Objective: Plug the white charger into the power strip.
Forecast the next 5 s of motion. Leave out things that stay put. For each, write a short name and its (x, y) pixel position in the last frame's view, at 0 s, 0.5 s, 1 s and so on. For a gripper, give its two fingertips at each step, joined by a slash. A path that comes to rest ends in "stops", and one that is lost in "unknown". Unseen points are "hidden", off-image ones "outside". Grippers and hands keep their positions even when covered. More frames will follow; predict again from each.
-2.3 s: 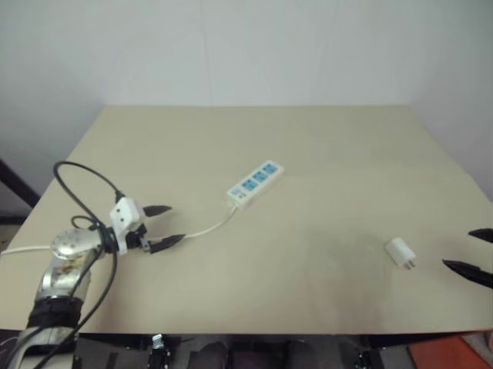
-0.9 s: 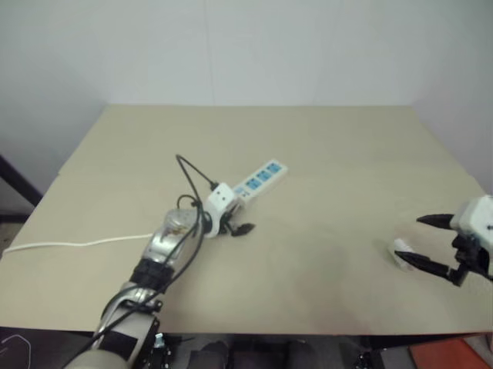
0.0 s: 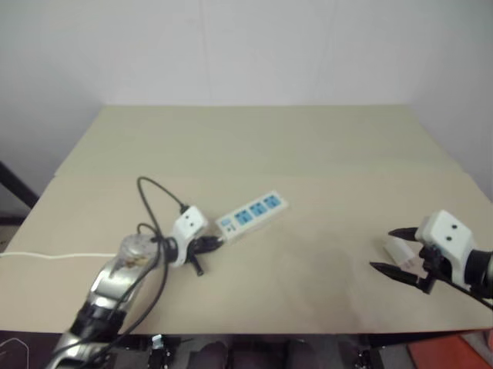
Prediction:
white power strip with blue sockets: (252, 217) (251, 221) (251, 221) (251, 221) (253, 221) (251, 221) (260, 232) (271, 240) (281, 245) (286, 246) (288, 246)
left gripper: (220, 238)/(223, 242) (214, 226)/(224, 243) (212, 211)/(228, 238) (221, 218)/(235, 246) (224, 216)/(239, 242) (224, 220)/(237, 244) (231, 226)/(241, 252) (240, 230)/(246, 258) (250, 233)/(253, 261) (254, 233)/(258, 261) (256, 233)/(260, 261)
right gripper: (387, 233)/(369, 263) (386, 233)/(367, 262) (388, 232)/(369, 261) (395, 231)/(373, 260) (395, 232)/(371, 259) (391, 234)/(368, 261) (403, 213)/(381, 241) (396, 213)/(382, 233) (382, 227)/(379, 234) (385, 234)/(382, 243) (388, 239)/(385, 248)

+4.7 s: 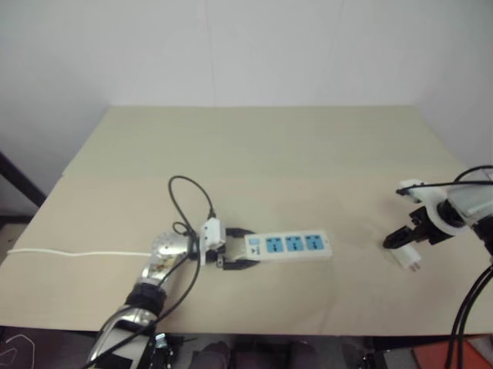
white power strip with blue sockets: (288, 246) (288, 246) (288, 247) (288, 249) (286, 251) (284, 251) (281, 252) (279, 252) (279, 253) (274, 254) (273, 256)
white charger: (406, 255) (406, 255) (394, 250) (333, 221) (286, 204) (279, 216) (272, 228) (268, 236) (267, 238) (261, 240) (260, 243)
left gripper: (256, 233)/(260, 261) (256, 233)/(260, 261) (256, 233)/(260, 262) (256, 235)/(259, 264) (254, 236)/(257, 265) (252, 236)/(254, 265) (250, 237)/(252, 265) (248, 237)/(250, 265) (248, 237)/(250, 266) (243, 239)/(246, 268) (242, 241)/(245, 269)
right gripper: (386, 238)/(383, 246) (390, 240)/(386, 249) (380, 236)/(376, 245) (326, 208)/(320, 218) (283, 190)/(276, 202) (276, 203)/(269, 215) (268, 215)/(263, 227) (263, 223)/(259, 235) (263, 226)/(259, 239) (258, 228)/(253, 241) (256, 231)/(251, 244)

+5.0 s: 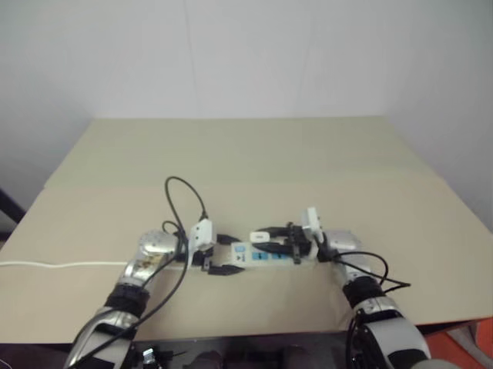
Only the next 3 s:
left gripper: (242, 241)/(245, 269) (240, 242)/(243, 271) (239, 243)/(242, 271) (243, 243)/(245, 273) (248, 240)/(249, 274) (197, 242)/(198, 278) (183, 230)/(186, 266)
right gripper: (256, 231)/(251, 244) (254, 232)/(250, 245) (253, 230)/(249, 249) (260, 226)/(256, 256) (277, 227)/(274, 259) (353, 231)/(346, 265) (385, 225)/(376, 259)

